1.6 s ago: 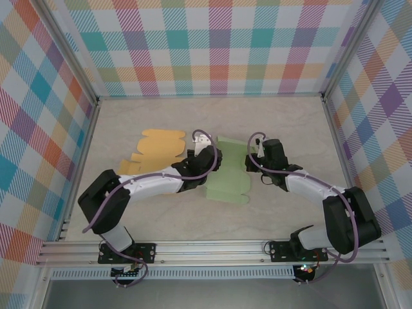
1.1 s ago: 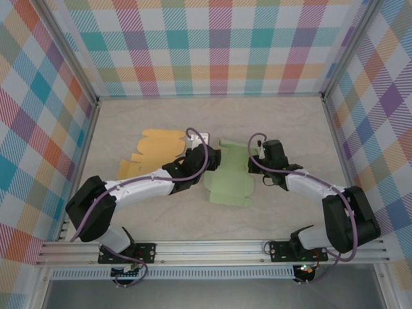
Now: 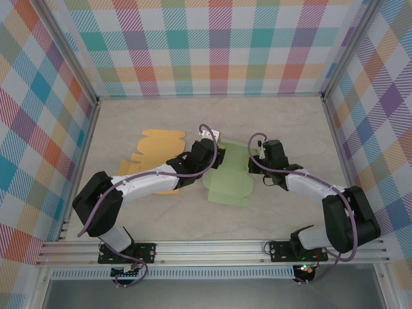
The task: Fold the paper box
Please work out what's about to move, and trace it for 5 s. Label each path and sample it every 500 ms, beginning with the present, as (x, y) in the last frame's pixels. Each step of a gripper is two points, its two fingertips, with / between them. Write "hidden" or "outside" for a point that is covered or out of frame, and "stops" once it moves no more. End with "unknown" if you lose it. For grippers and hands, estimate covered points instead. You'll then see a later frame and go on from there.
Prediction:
green paper box: (231, 171) (231, 170) (231, 170) (230, 169) (229, 167) (227, 165) (222, 165) (216, 166) (214, 170) (219, 177) (224, 178)
robot's left gripper: (205, 143)/(219, 148) (196, 144)/(210, 149) (203, 153)/(215, 159) (212, 152)/(218, 155) (212, 148)/(216, 149) (211, 144)/(212, 144) (200, 143)/(200, 143) (190, 144)/(190, 144) (195, 148)/(199, 147) (191, 158)/(202, 158) (188, 162)/(207, 161)
robot's right gripper: (250, 161)/(251, 162) (250, 161)/(251, 162) (250, 161)/(251, 161) (251, 161)/(252, 161) (251, 161)/(252, 161) (249, 159)/(250, 159) (244, 154)/(244, 154) (234, 155)/(235, 155) (237, 160)/(238, 160) (239, 165)/(240, 165) (242, 169)/(242, 169)

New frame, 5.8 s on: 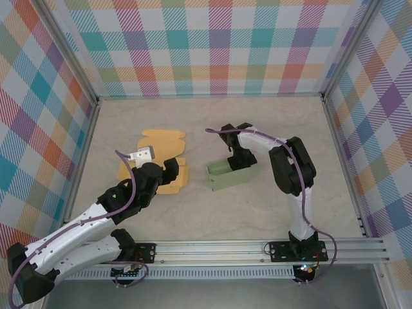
green paper box: (231, 174) (233, 172) (231, 172) (225, 171) (225, 171) (225, 171) (225, 171) (221, 172) (218, 172) (225, 167) (230, 165)
robot's left gripper: (149, 164)/(171, 159) (148, 165)/(169, 160) (148, 164)/(169, 159) (147, 165)/(169, 160) (152, 168)/(174, 165) (153, 170)/(174, 167) (152, 170)/(174, 167) (148, 169)/(170, 166) (146, 169)/(168, 166) (156, 163)/(177, 163) (187, 151)/(200, 153)
robot's right gripper: (244, 172)/(245, 172) (249, 171)/(250, 170) (246, 170)/(254, 166) (236, 158)/(252, 152) (238, 159)/(261, 159) (239, 172)/(258, 183) (236, 170)/(252, 181) (237, 166)/(249, 170) (241, 157)/(243, 157) (236, 144)/(236, 144) (235, 139)/(248, 134)

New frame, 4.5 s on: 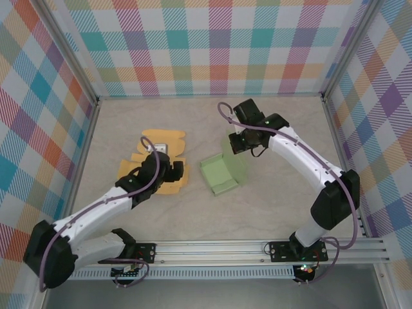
robot's left gripper: (156, 163)/(177, 163) (186, 152)/(200, 153) (201, 150)/(212, 154) (206, 155)/(212, 157) (196, 173)/(202, 174) (191, 163)/(204, 165) (197, 138)/(213, 145) (208, 146)/(218, 152) (213, 148)/(217, 151) (212, 149)/(213, 149) (187, 143)/(201, 148)
robot's right gripper: (236, 144)/(236, 144) (234, 139)/(248, 134) (253, 175)/(274, 176) (250, 175)/(273, 178) (252, 175)/(276, 179) (249, 169)/(273, 172) (252, 163)/(274, 167) (252, 165)/(270, 168) (251, 165)/(261, 167) (253, 162)/(253, 162) (244, 156)/(244, 156)

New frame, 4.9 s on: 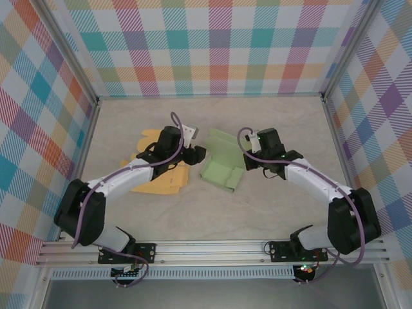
green paper box: (225, 160) (216, 162) (216, 162) (216, 159) (217, 157) (219, 158) (221, 159) (221, 159) (222, 160) (225, 160) (227, 155)
robot's left gripper: (191, 145)/(203, 149) (184, 141)/(198, 149) (193, 142)/(200, 147) (196, 145)/(197, 145) (197, 149)/(197, 149) (198, 151)/(198, 151) (198, 151)/(198, 151) (198, 151)/(198, 151) (199, 151)/(199, 151) (199, 152)/(200, 153) (190, 145)/(198, 148)
robot's right gripper: (246, 157)/(246, 156) (237, 153)/(237, 153) (235, 154)/(235, 154) (234, 154)/(236, 153) (240, 154)/(251, 152) (244, 165)/(254, 166) (239, 163)/(248, 164) (236, 168)/(244, 169) (236, 169)/(245, 170) (241, 172)/(247, 172) (244, 169)/(249, 169)

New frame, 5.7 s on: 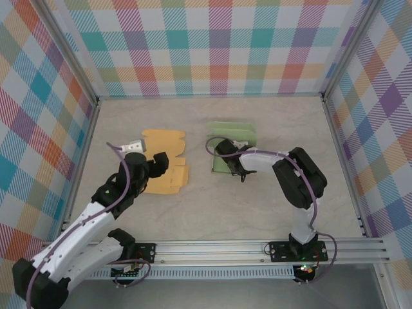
green paper box: (231, 147) (231, 155) (231, 163) (228, 162) (227, 162) (227, 162) (227, 162) (228, 162) (229, 161) stops
robot's left gripper: (144, 158)/(162, 154) (133, 162)/(152, 157) (138, 164)/(157, 159) (140, 164)/(159, 159) (165, 158)/(180, 159) (193, 147)/(204, 152) (203, 146)/(210, 149) (210, 148)/(212, 149) (207, 146)/(212, 148) (209, 148)/(210, 148) (211, 147)/(211, 147)
robot's right gripper: (247, 167)/(248, 167) (246, 168)/(247, 167) (246, 182)/(250, 181) (238, 182)/(250, 179) (233, 171)/(256, 168) (243, 158)/(263, 159) (241, 159)/(255, 159) (242, 158)/(251, 158) (250, 153)/(264, 153) (246, 153)/(253, 152) (249, 148)/(259, 148)

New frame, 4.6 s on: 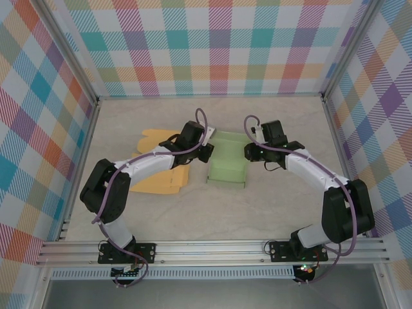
green paper box: (229, 158) (229, 158) (229, 158) (228, 157) (226, 154) (224, 147) (223, 147) (220, 150) (218, 153) (215, 157) (212, 160)
robot's left gripper: (210, 148)/(211, 148) (211, 146)/(211, 147) (210, 147)/(211, 147) (210, 147)/(211, 147) (209, 142)/(209, 142) (207, 135)/(207, 135) (202, 144)/(202, 144) (202, 145)/(202, 145) (201, 146)/(201, 146) (200, 151)/(200, 151) (196, 157)/(196, 157)
robot's right gripper: (246, 152)/(251, 152) (252, 149)/(262, 148) (248, 152)/(258, 151) (248, 150)/(250, 149) (246, 147)/(246, 147) (241, 129)/(242, 129) (236, 139)/(236, 139) (234, 143)/(236, 143) (233, 143)/(235, 143) (231, 149)/(233, 149) (229, 159)/(231, 159)

